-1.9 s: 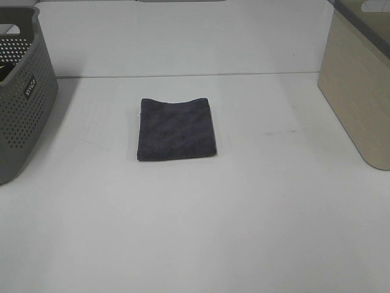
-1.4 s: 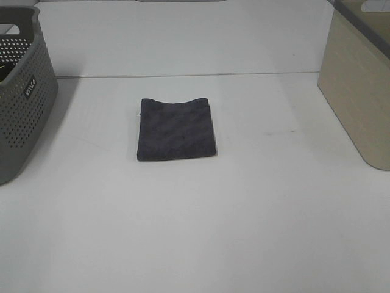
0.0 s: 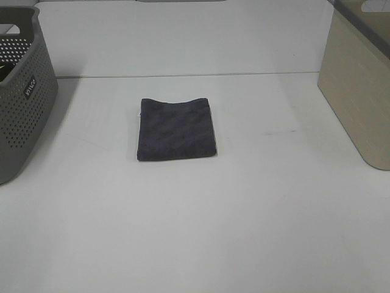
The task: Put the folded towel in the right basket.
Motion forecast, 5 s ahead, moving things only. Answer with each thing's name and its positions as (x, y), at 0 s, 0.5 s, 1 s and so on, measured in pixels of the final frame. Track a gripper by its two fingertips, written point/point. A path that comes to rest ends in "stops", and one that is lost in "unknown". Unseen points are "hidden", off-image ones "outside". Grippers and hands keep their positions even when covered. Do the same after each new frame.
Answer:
dark grey folded towel: (177, 130) (177, 130) (177, 130) (177, 130) (177, 130) (177, 130) (177, 130) (177, 130) (177, 130) (177, 130) (186, 121)
black robot gripper: outside outside outside outside outside (359, 23)/(383, 27) (258, 57)/(290, 58) (224, 92)/(252, 97) (211, 111)/(233, 114) (201, 127)/(216, 126) (205, 116)/(217, 112)

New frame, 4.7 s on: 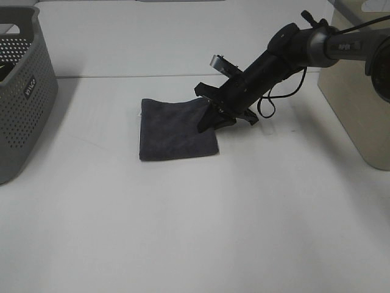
dark grey folded towel: (179, 129) (193, 113) (243, 40) (343, 2) (383, 28) hidden hidden hidden hidden hidden hidden
black robot gripper: (200, 131)/(213, 128) (209, 104)/(221, 101) (250, 20)/(259, 18) outside outside outside outside outside outside outside outside

